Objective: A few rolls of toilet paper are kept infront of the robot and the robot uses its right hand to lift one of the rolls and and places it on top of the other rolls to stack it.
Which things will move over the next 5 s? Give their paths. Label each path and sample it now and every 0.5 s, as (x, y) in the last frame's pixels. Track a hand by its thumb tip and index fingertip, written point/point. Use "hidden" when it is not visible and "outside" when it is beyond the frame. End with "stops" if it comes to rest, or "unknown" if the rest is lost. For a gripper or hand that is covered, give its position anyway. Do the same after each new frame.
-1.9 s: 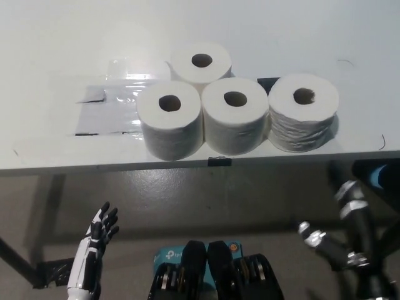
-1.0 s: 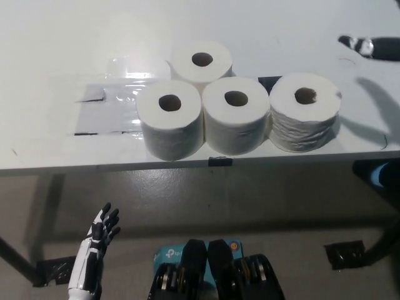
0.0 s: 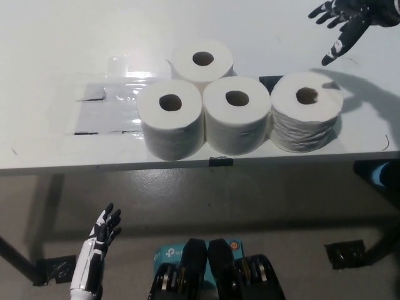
wrinkled white toilet paper roll: (306, 112) (306, 112) (306, 112) (306, 112) (306, 112) (306, 113) (306, 113) (305, 113) (302, 112) (310, 109) (327, 102)
left white and black robot hand: (104, 225)/(111, 204) (106, 226)/(112, 205) (106, 226)/(112, 205) (106, 226)/(112, 205) (107, 229)/(112, 208) (106, 230)/(112, 208) (105, 230)/(111, 209) (105, 230)/(111, 209) (103, 230)/(109, 209) (100, 227)/(106, 205) (96, 226)/(102, 203)
right black robot hand: (323, 63)/(309, 17) (317, 84)/(299, 38) (309, 94)/(288, 53) (308, 93)/(289, 47) (309, 93)/(291, 46) (309, 98)/(290, 56) (306, 102)/(291, 65) (303, 104)/(290, 71) (300, 104)/(293, 73) (311, 97)/(300, 71) (342, 93)/(340, 69)

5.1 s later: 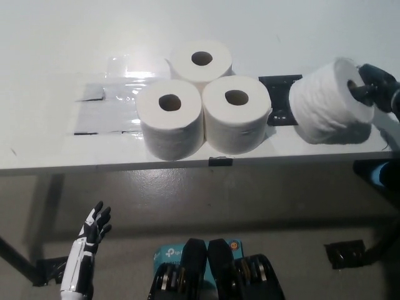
wrinkled white toilet paper roll: (332, 100) (344, 89) (353, 37) (319, 14) (263, 17) (240, 19) (238, 36) (239, 49) (233, 58) (226, 63) (224, 65)
right black robot hand: (351, 91)/(351, 69) (363, 94)/(365, 76) (372, 50)/(379, 34) (339, 19)/(343, 5) (284, 12)/(282, 0) (260, 6)/(253, 0) (254, 10)/(243, 0) (248, 26)/(239, 4) (240, 37)/(230, 12) (230, 43)/(220, 18) (227, 45)/(214, 18)

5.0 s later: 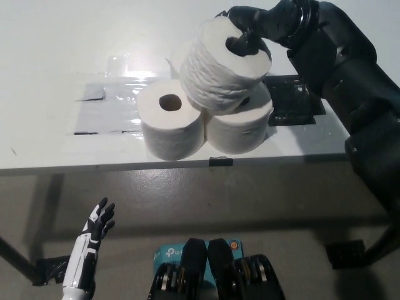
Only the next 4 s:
wrinkled white toilet paper roll: (225, 65) (212, 61) stops
left white and black robot hand: (98, 223)/(106, 199) (100, 219)/(106, 196) (102, 215)/(108, 192) (106, 198)/(113, 176) (113, 179)/(119, 157) (113, 178)/(119, 156) (105, 178)/(111, 156) (92, 190)/(101, 168) (87, 198)/(95, 176)
right black robot hand: (228, 45)/(215, 19) (211, 38)/(203, 0) (209, 16)/(203, 0) outside outside (316, 160)/(346, 74) (312, 182)/(358, 85) (292, 203)/(336, 121) (281, 210)/(313, 153)

